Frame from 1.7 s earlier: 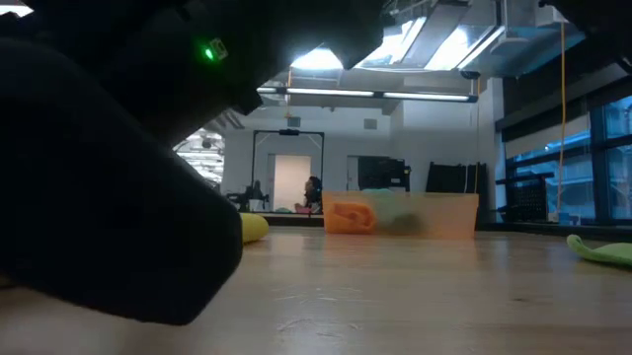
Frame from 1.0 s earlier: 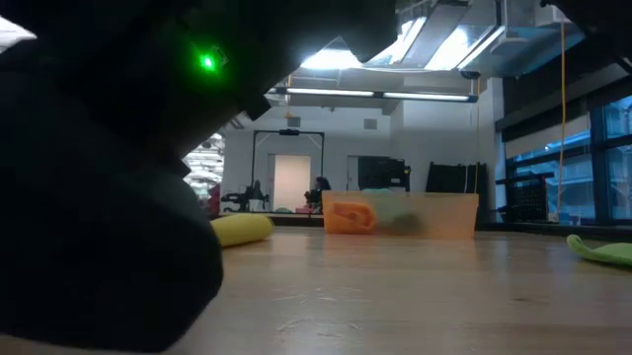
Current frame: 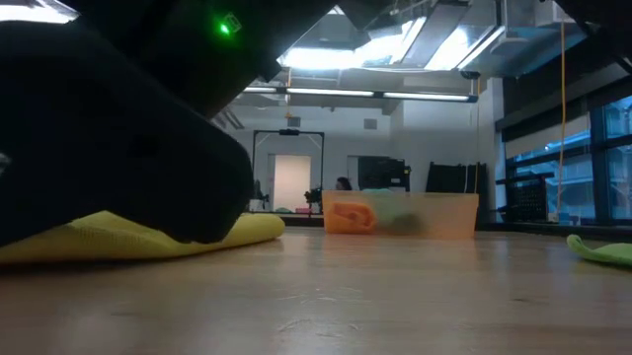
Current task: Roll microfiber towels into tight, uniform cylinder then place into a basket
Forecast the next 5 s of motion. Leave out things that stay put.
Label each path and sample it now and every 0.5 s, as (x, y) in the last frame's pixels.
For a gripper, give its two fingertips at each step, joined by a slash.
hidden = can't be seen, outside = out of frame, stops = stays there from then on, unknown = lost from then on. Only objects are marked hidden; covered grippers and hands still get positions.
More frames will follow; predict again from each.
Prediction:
yellow microfiber towel: (114, 229) (110, 225) (106, 221) (104, 218) (104, 217) (108, 225) (105, 223) (98, 214) (145, 205) (197, 215) (229, 222)
robot's left gripper: outside outside outside outside outside outside outside outside (29, 175)/(29, 175) (131, 200)/(131, 200) (166, 209)/(166, 209)
robot's right gripper: outside outside outside outside outside outside outside outside (178, 177)/(179, 177) (247, 188)/(248, 188) (279, 224)/(279, 223)

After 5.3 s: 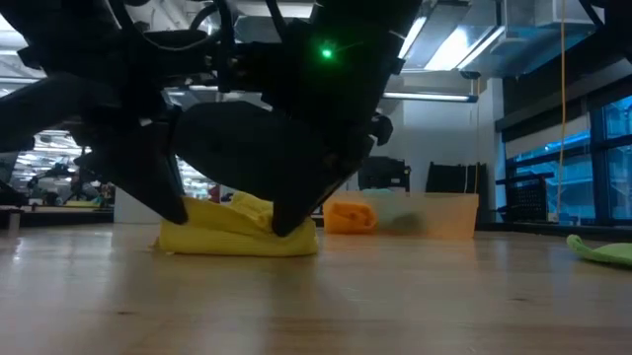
yellow microfiber towel: (238, 229) (238, 230) (235, 222) (232, 215) (235, 212) (252, 216) (250, 221) (240, 227) (235, 234) (229, 242) (211, 235)
robot's left gripper: (175, 222)/(175, 222) (179, 227)/(179, 227) (185, 226)/(180, 230) (147, 168)/(140, 168) (76, 62)/(61, 52) (38, 37)/(16, 23) (38, 37)/(16, 23) (74, 82)/(59, 76) (116, 208)/(102, 211) (113, 253)/(102, 259) (144, 244)/(134, 251)
robot's right gripper: (289, 236)/(289, 235) (282, 240)/(288, 235) (275, 251)/(295, 234) (265, 230)/(287, 215) (266, 210)/(286, 196) (277, 230)/(295, 217) (280, 252)/(296, 239) (313, 305)/(318, 283) (339, 343)/(329, 306) outside/(337, 315) outside/(333, 313)

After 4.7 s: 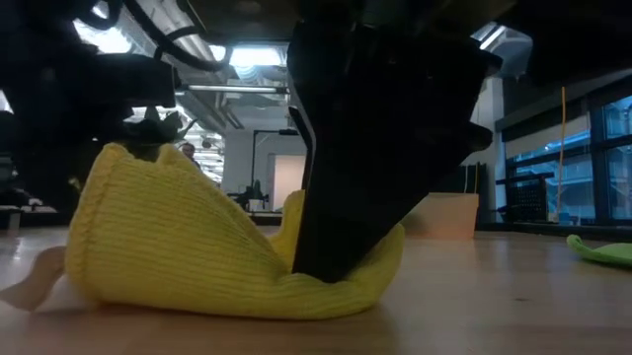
yellow microfiber towel: (227, 245) (200, 228) (183, 223) (202, 257) (201, 256) (193, 246) (186, 235) (185, 229) (188, 225) stops
robot's left gripper: (122, 253)/(111, 259) (144, 245)/(133, 252) (142, 246)/(132, 252) (141, 247)/(130, 253) (141, 247)/(131, 253) (141, 247)/(131, 253) (141, 247)/(131, 253) (141, 247)/(131, 253) (140, 247)/(130, 253) (141, 246)/(130, 253) (121, 196)/(109, 201)
robot's right gripper: outside/(340, 316) (332, 335)/(320, 293) (299, 212)/(290, 181) outside (464, 290)/(401, 222) (344, 339)/(313, 257) (296, 279)/(295, 273) (222, 146)/(223, 145) (231, 183)/(232, 182) (252, 227)/(254, 224) (249, 228)/(251, 224)

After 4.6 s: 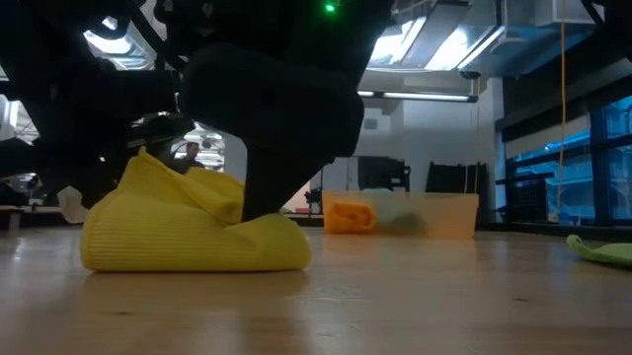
yellow microfiber towel: (193, 221) (190, 222) (188, 222) (186, 223) (186, 223) (186, 223) (186, 223) (186, 223) (181, 217) (172, 208) (163, 199)
robot's left gripper: (141, 241)/(130, 247) (116, 189)/(104, 193) (71, 115)/(52, 116) outside outside outside outside outside outside outside (37, 120)/(17, 123)
robot's right gripper: (251, 229)/(254, 225) (249, 229)/(252, 225) (250, 233)/(251, 230) (241, 236)/(250, 222) (224, 193)/(235, 183) (231, 182)/(242, 170) (245, 109)/(254, 99) (255, 218)/(247, 188) (258, 274)/(252, 241) (250, 283)/(250, 281) (231, 216)/(231, 216)

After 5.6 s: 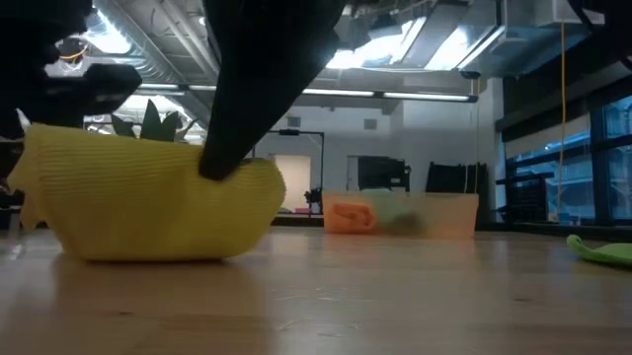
yellow microfiber towel: (150, 193) (113, 197) (103, 195) (98, 190) (94, 185) (91, 181) (92, 181) (94, 181) (86, 186) (77, 199) (74, 205)
robot's left gripper: (86, 202)/(70, 208) (78, 203)/(58, 209) (60, 215)/(41, 221) (70, 198)/(54, 203) (36, 235)/(12, 241) (26, 260)/(0, 268) outside outside outside outside outside
robot's right gripper: (211, 174)/(211, 174) (170, 164)/(170, 164) (151, 153)/(151, 154) (178, 151)/(179, 151) (151, 115)/(152, 117) (113, 116)/(114, 117) (131, 114)/(132, 115) (138, 120)/(139, 122) (124, 130)/(125, 131) (100, 181)/(101, 182) (108, 193)/(109, 194)

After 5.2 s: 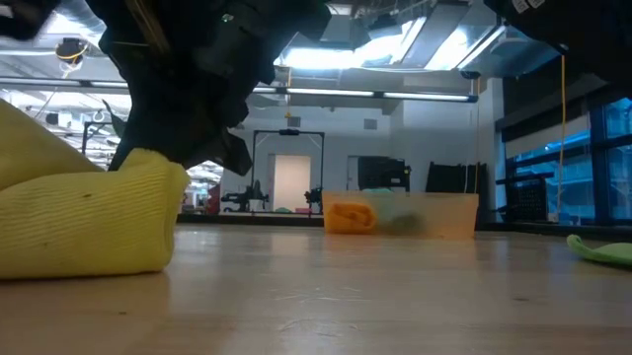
yellow microfiber towel: (74, 205) (79, 212) (90, 213) (98, 213) (104, 212) (111, 212) (113, 217) (112, 225) (111, 233) stops
robot's left gripper: outside (34, 143)/(5, 147) (19, 221)/outside (21, 236)/outside (43, 241)/(21, 247) (67, 241)/(49, 247) (65, 242)/(47, 248) (62, 243)/(44, 249) (60, 244)/(41, 250) (60, 244)/(41, 250) (65, 229)/(47, 233)
robot's right gripper: (109, 194)/(110, 194) (117, 199)/(118, 199) (126, 204)/(127, 204) (115, 199)/(123, 205) (177, 157)/(178, 165) (147, 124)/(140, 127) (130, 213)/(121, 210) (146, 243)/(134, 237) (148, 286)/(139, 272) (155, 288)/(150, 279) (160, 268)/(159, 266)

